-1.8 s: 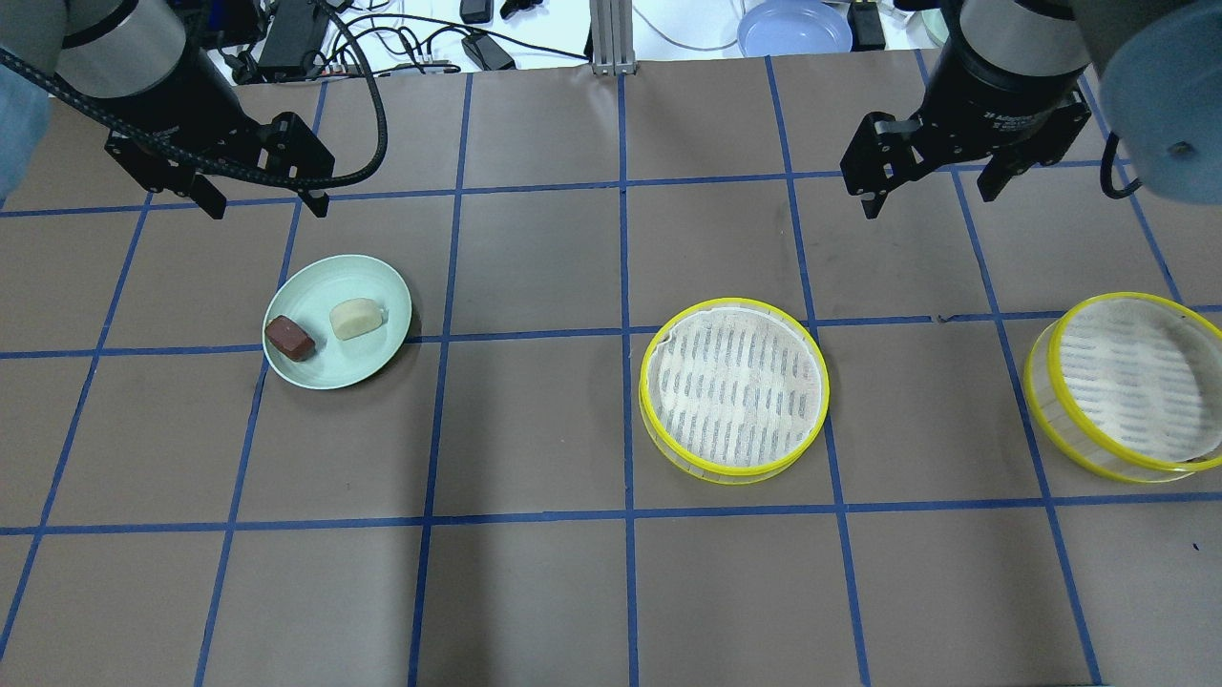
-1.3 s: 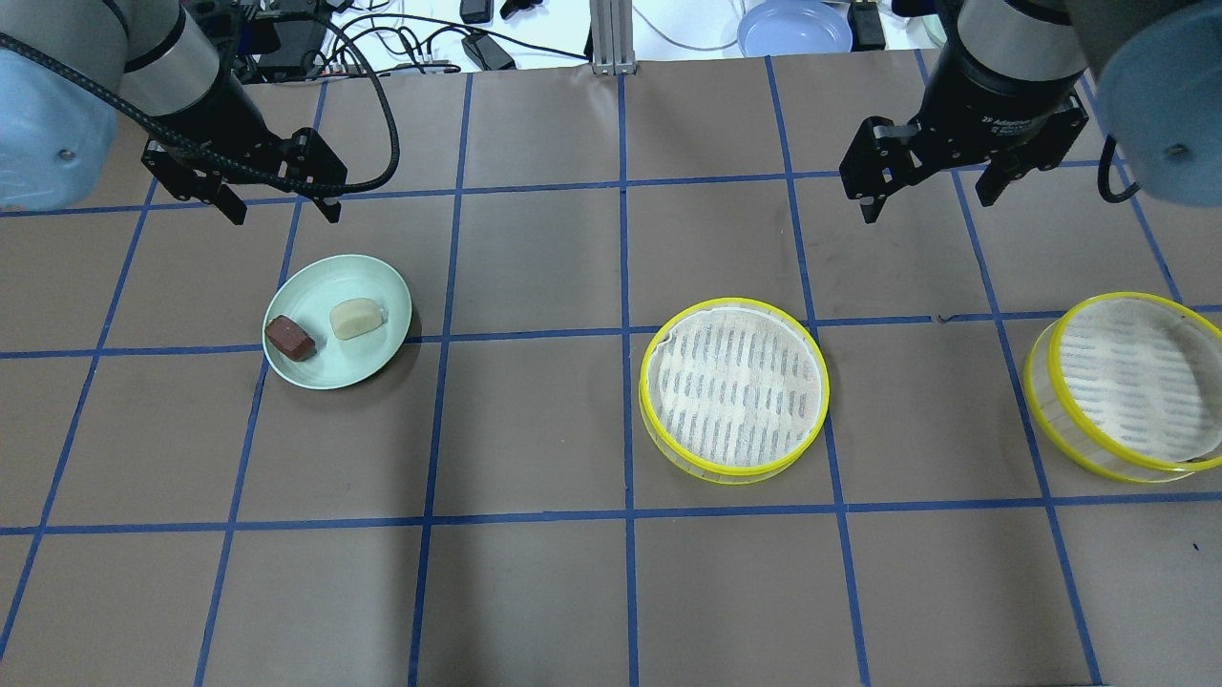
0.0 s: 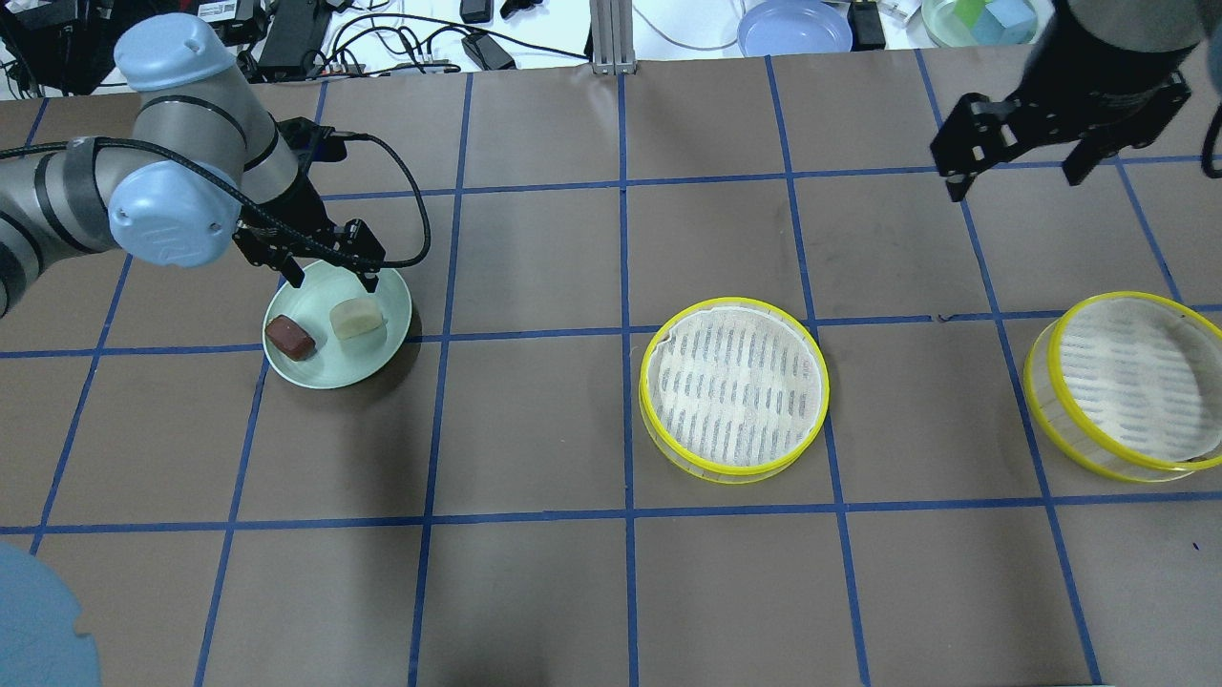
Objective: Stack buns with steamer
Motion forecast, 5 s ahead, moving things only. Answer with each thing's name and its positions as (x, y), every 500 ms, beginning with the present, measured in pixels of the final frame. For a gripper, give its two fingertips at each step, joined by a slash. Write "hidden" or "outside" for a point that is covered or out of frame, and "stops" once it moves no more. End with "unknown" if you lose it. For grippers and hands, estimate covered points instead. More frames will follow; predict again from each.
white bun: (357, 317) (357, 317) (356, 320) (384, 298) (461, 276) (574, 315) (661, 373) (691, 420) (712, 430) (714, 431) hidden
yellow-rimmed steamer tray: (1128, 387) (1128, 387) (1128, 387) (1128, 387) (1128, 387) (1126, 353) (1115, 285) (962, 292) (900, 306) (811, 327) (781, 341)
robot's left gripper: (303, 283)/(371, 286) (325, 303)/(387, 307) (343, 319)/(381, 322) (352, 306)/(360, 306) (458, 271)/(464, 271) (607, 319)/(612, 318) (674, 371)/(680, 370) (668, 395)/(697, 387) (610, 356)/(683, 335) (444, 275)/(521, 270) (312, 257)/(386, 261)
robot's right gripper: (965, 193)/(1073, 177) outside outside (1213, 351)/outside (1217, 369)/outside outside outside (1071, 280)/(1080, 279) (1012, 305)/(1021, 305) (908, 313)/(916, 312) (868, 346)/(875, 344)

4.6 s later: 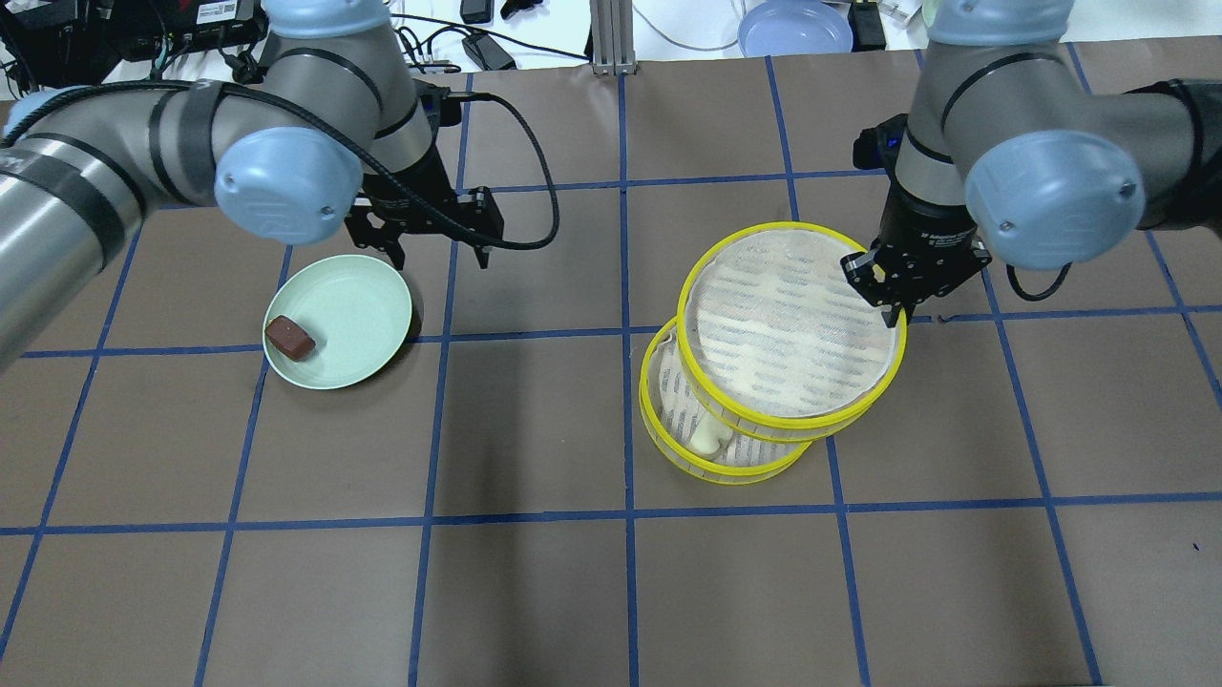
brown bun: (290, 338) (290, 338) (290, 338) (290, 338) (288, 339) (287, 333) (303, 302) (428, 273) (585, 307) (645, 342) (705, 376)
yellow-rimmed steamer tray: (791, 332) (778, 343) (766, 354) (753, 366) (744, 368) stops
robot's left gripper: (409, 265)/(485, 263) (291, 264)/(363, 268) (257, 304)/(326, 303) (266, 327)/(332, 326) (276, 338)/(324, 338) (277, 336)/(287, 337) (295, 300)/(302, 299) (410, 261)/(415, 260) (595, 311)/(600, 310) (686, 364)/(691, 363) (678, 381)/(703, 375)
robot's right gripper: (893, 321)/(901, 320) (861, 344)/(868, 342) (839, 344)/(846, 342) (840, 349)/(847, 348) (825, 354)/(832, 352) (810, 333)/(847, 324) (842, 149)/(944, 141) (879, 156)/(991, 151) (879, 167)/(991, 167) stops

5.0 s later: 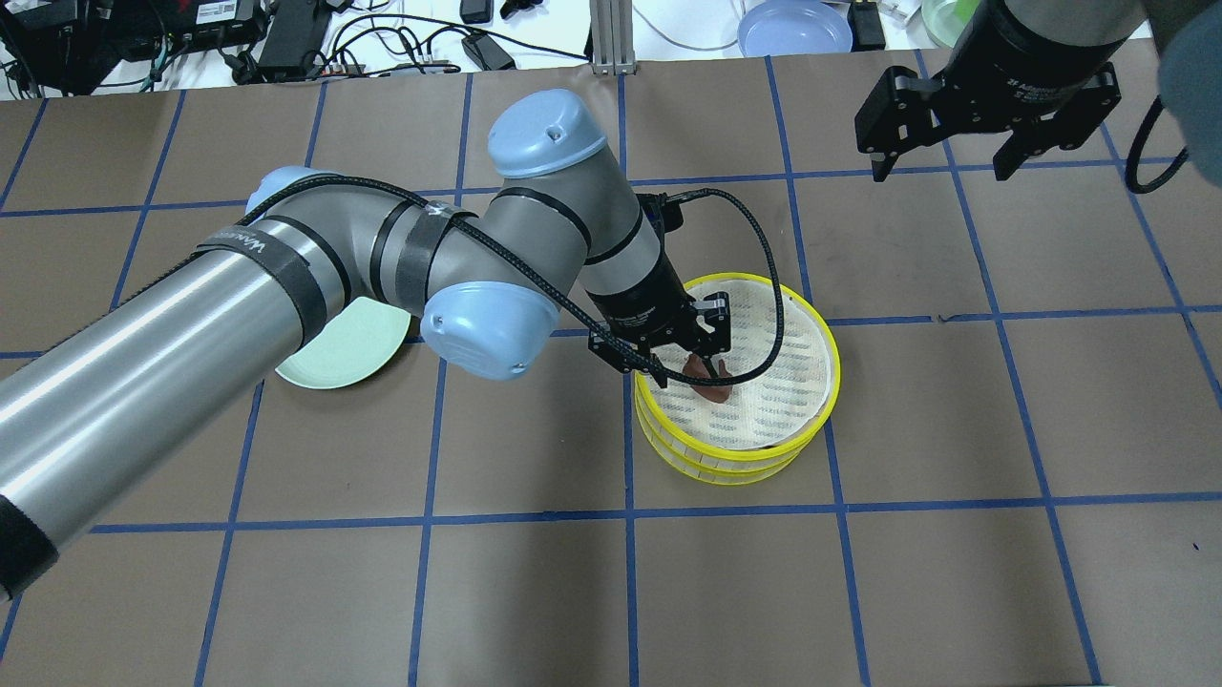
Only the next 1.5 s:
brown bun: (708, 378) (715, 370) (722, 362) (729, 354)
robot's left gripper: (674, 380)/(704, 374) (570, 324)/(652, 315) (412, 224)/(501, 229) (269, 193)/(368, 197)
robot's right gripper: (879, 172)/(991, 171) (861, 225)/(966, 225) (871, 175)/(981, 177) (883, 163)/(997, 166)

